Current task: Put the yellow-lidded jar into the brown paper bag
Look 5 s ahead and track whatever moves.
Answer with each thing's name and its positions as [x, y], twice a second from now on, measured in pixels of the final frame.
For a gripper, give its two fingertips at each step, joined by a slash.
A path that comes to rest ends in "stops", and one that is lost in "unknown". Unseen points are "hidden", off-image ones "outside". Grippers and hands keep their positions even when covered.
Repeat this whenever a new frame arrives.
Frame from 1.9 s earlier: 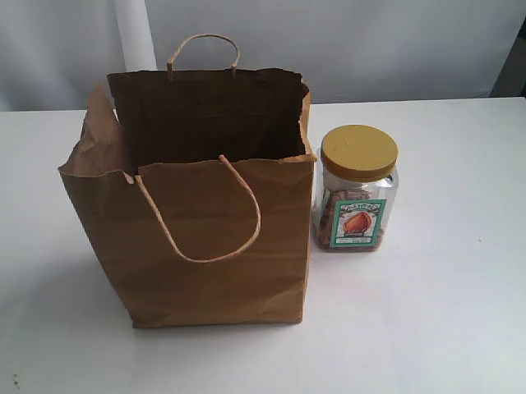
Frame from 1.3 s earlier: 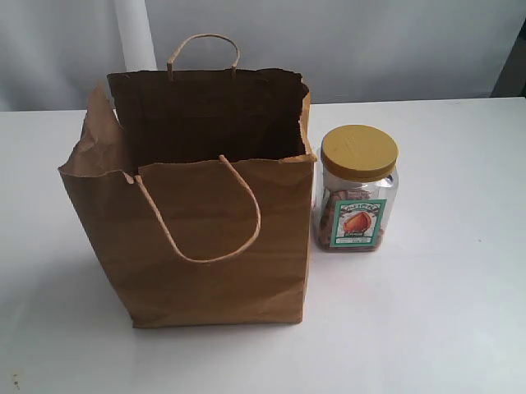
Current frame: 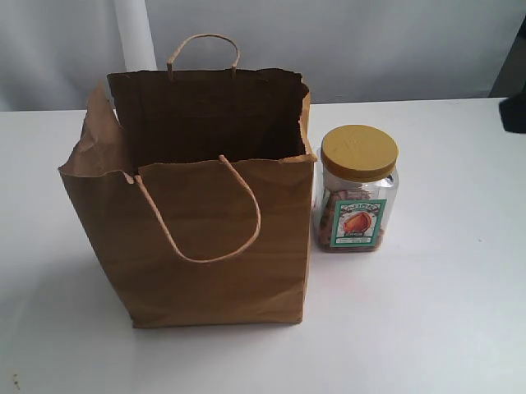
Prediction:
robot's right gripper: [510, 111]/[510, 111] [414, 63]/[414, 63] [383, 93]/[383, 93] [357, 106]/[408, 81] [346, 111]/[416, 77] [340, 110]/[411, 80] [335, 143]/[403, 115] [323, 147]/[387, 120] [322, 164]/[384, 138] [323, 172]/[385, 147] [329, 168]/[388, 146]

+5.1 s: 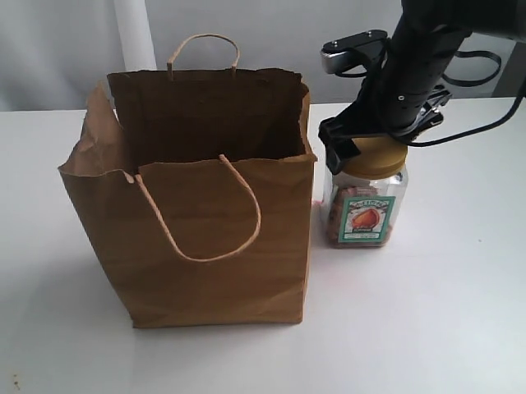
yellow-lidded clear jar: [367, 187] [428, 79] [386, 26] [277, 10] [223, 38] [211, 99] [210, 156] [215, 186] [219, 197] hidden hidden
robot's right gripper: [334, 166]/[393, 143] [390, 68]/[465, 28] outside outside outside [152, 23]/outside [160, 133]/[221, 101] [172, 160]/[230, 129] [180, 177]/[235, 144] [186, 201]/[239, 168] [186, 201]/[239, 168]

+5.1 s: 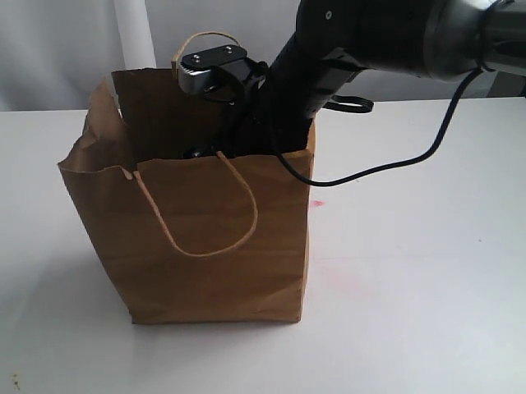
robot's right gripper: [186, 201]/[239, 168] [186, 201]/[239, 168] [183, 203]/[239, 168] [175, 202]/[235, 168] [169, 159]/[213, 137] [173, 48]/[173, 48] [384, 83]/[384, 83] outside outside outside outside

